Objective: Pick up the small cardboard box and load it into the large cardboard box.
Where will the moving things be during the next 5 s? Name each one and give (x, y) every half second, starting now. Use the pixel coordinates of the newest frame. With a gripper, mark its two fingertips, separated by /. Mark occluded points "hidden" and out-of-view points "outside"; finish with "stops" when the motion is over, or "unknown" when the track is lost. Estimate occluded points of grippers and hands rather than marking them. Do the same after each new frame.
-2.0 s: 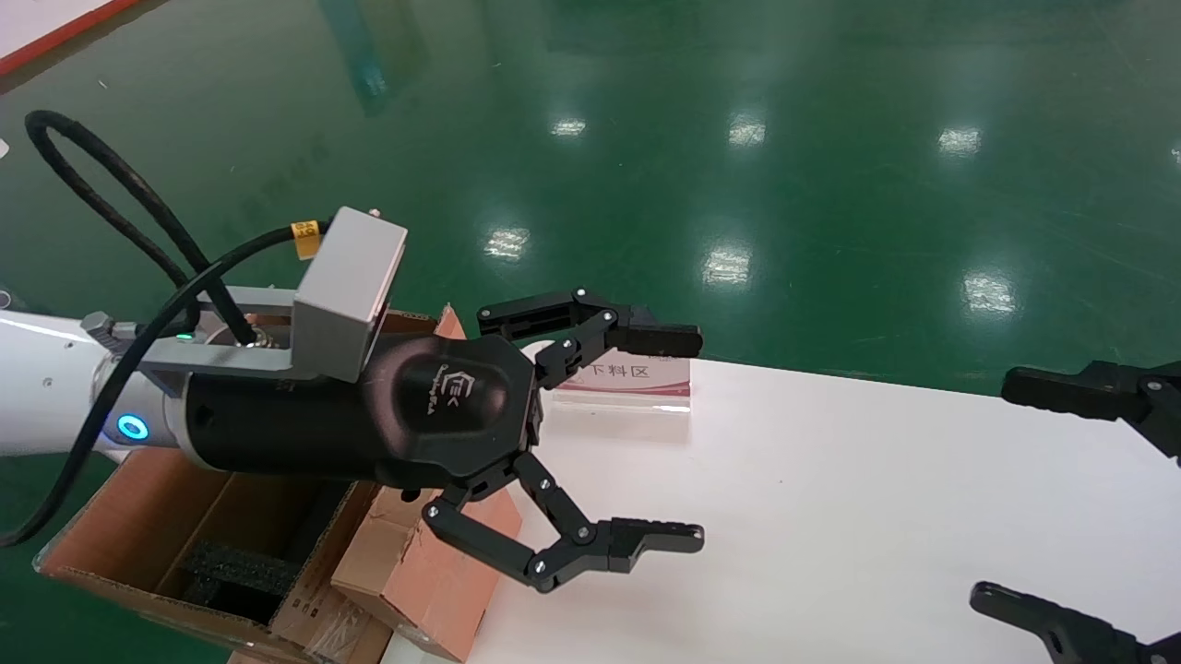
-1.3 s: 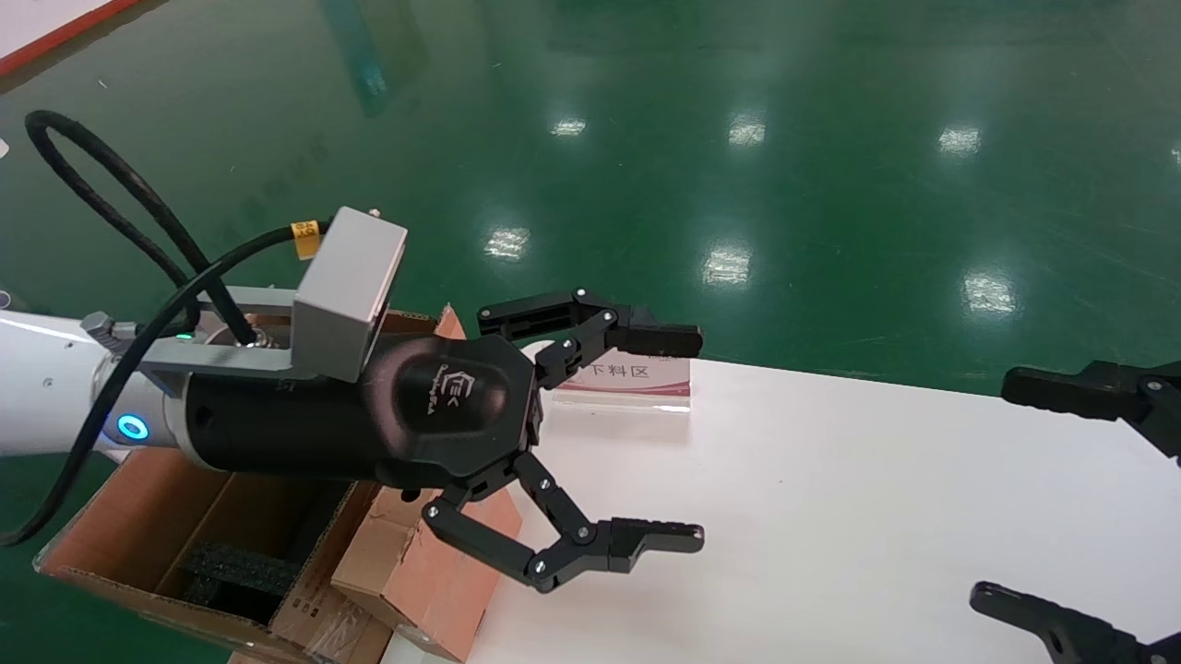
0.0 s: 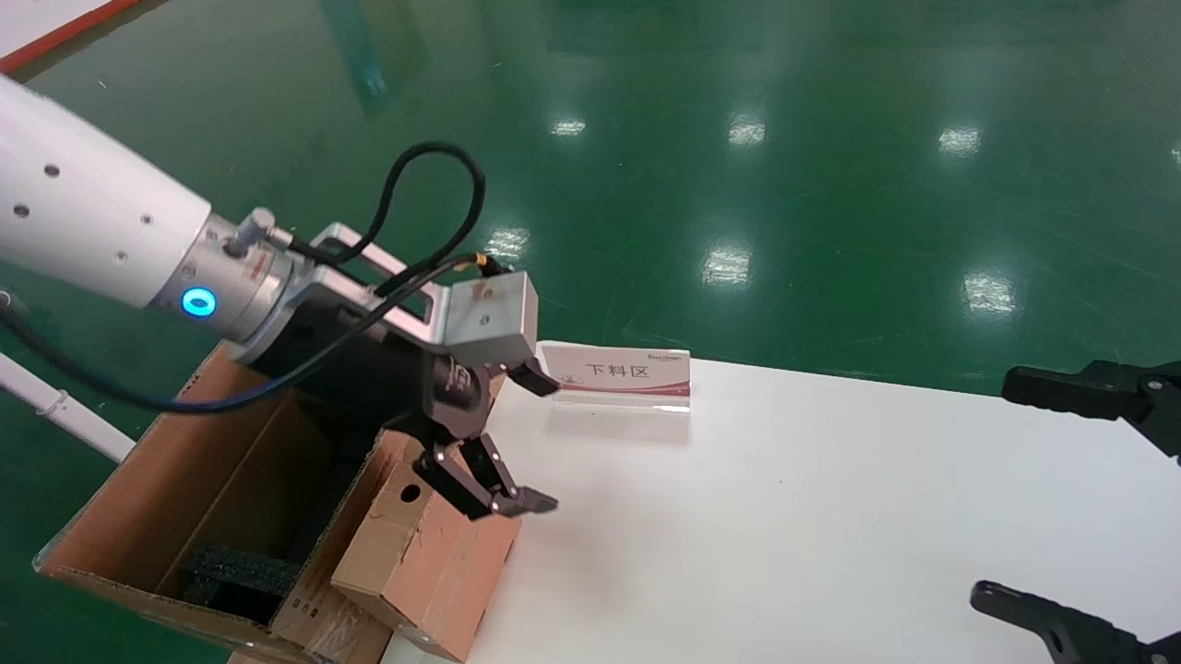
small cardboard box: (430, 535) (430, 535) (430, 535) (430, 535) (429, 535) (428, 535) (428, 535) (427, 534) (425, 532) (426, 529) (417, 476)
robot's left gripper: (551, 503)/(561, 408) (486, 492)/(485, 407) (441, 523)/(436, 438) (418, 537)/(404, 458) (423, 552)/(406, 475) (425, 552)/(406, 477) (428, 547)/(410, 473) (428, 546)/(410, 476) (427, 538)/(414, 487) (425, 525)/(419, 504) (454, 447)/(452, 441)
robot's right gripper: (985, 605)/(1006, 382) (985, 605)/(1006, 382) (985, 605)/(1005, 382) (985, 605)/(1005, 382) (985, 605)/(1005, 382) (985, 605)/(1005, 382) (985, 604)/(1006, 382) (980, 598)/(1001, 385) (959, 559)/(977, 404) (944, 506)/(952, 440) (943, 499)/(950, 445)

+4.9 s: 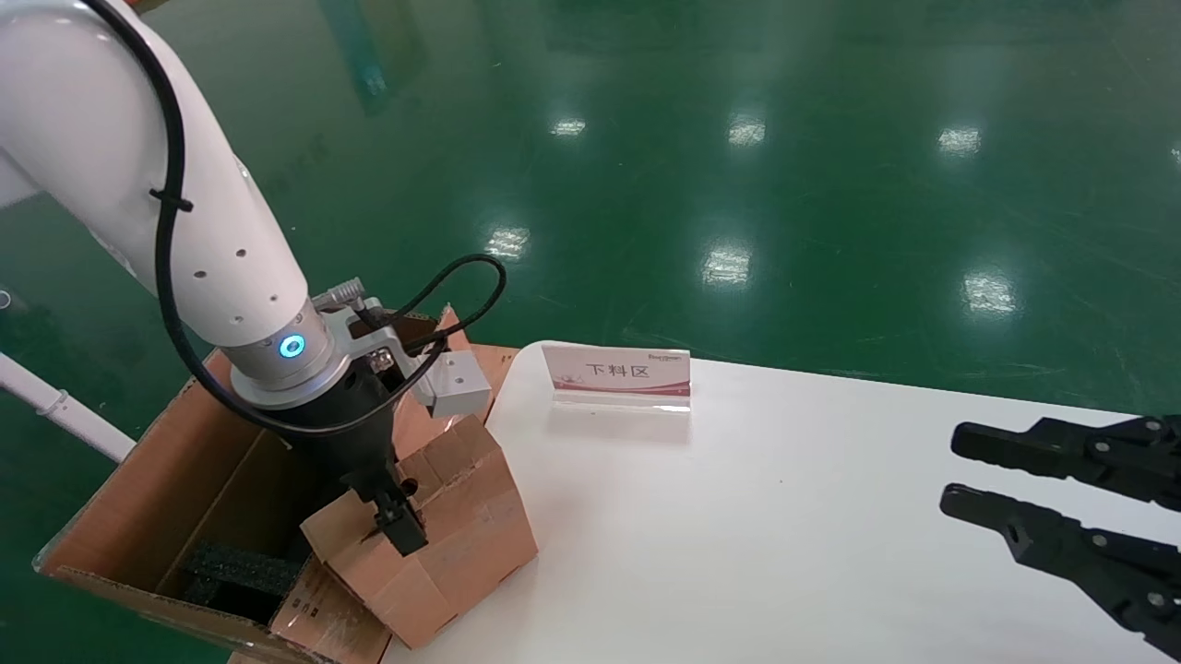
small cardboard box: (424, 529) (389, 261) (254, 238) (187, 378) (210, 429) (229, 426) (218, 434) (209, 442) (203, 444) (211, 456) (217, 465)
robot's left gripper: (443, 481)/(441, 473) (431, 240)/(428, 236) (249, 243)/(247, 240) (205, 358)/(203, 356) (222, 402)/(219, 400) (230, 403)/(227, 401) (216, 406)/(213, 404) (208, 410)/(205, 409) (199, 413)/(196, 411) (202, 421)/(199, 419) (206, 434)/(203, 432)
robot's right gripper: (943, 495)/(949, 448) (948, 527)/(961, 424) (968, 577)/(988, 394) (983, 602)/(1004, 383) stops

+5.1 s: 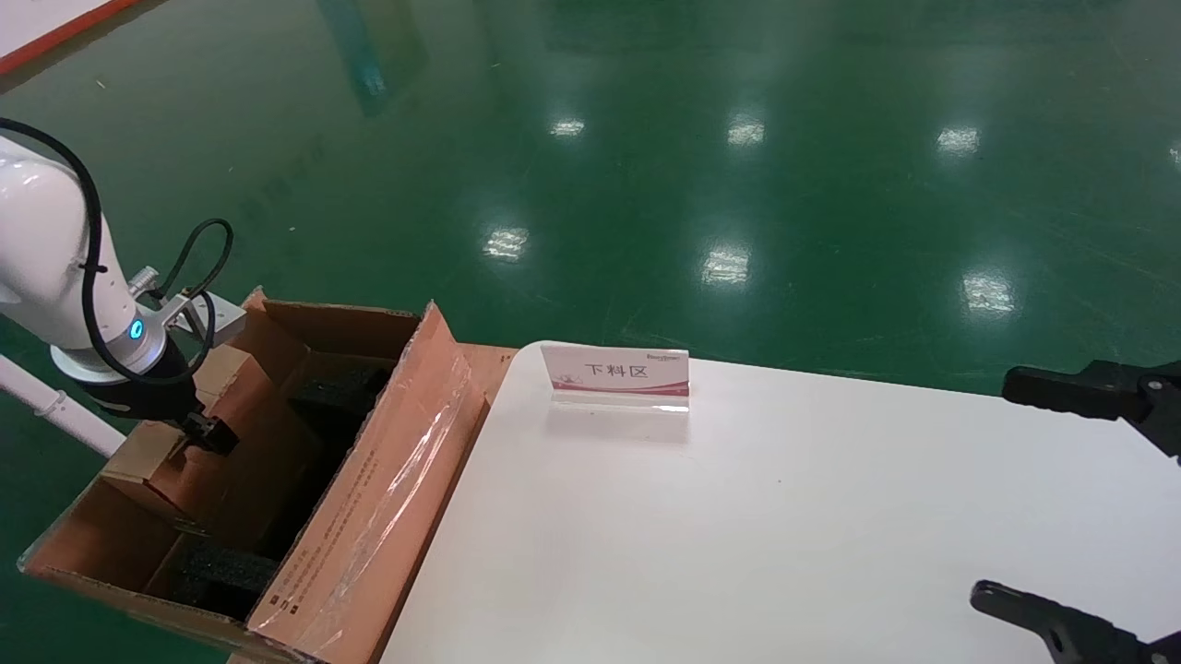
small cardboard box: (218, 467) (216, 472) (220, 476) (254, 491) (288, 506) stops
robot's left gripper: (206, 436)/(203, 434) (205, 442)/(201, 440) (211, 446)/(192, 435) (230, 444)/(188, 417) (323, 379)/(275, 338) (406, 339)/(365, 286) (486, 370)/(456, 305) (588, 427)/(571, 345) (675, 489)/(668, 379) (704, 535)/(707, 381) (684, 543)/(688, 369)

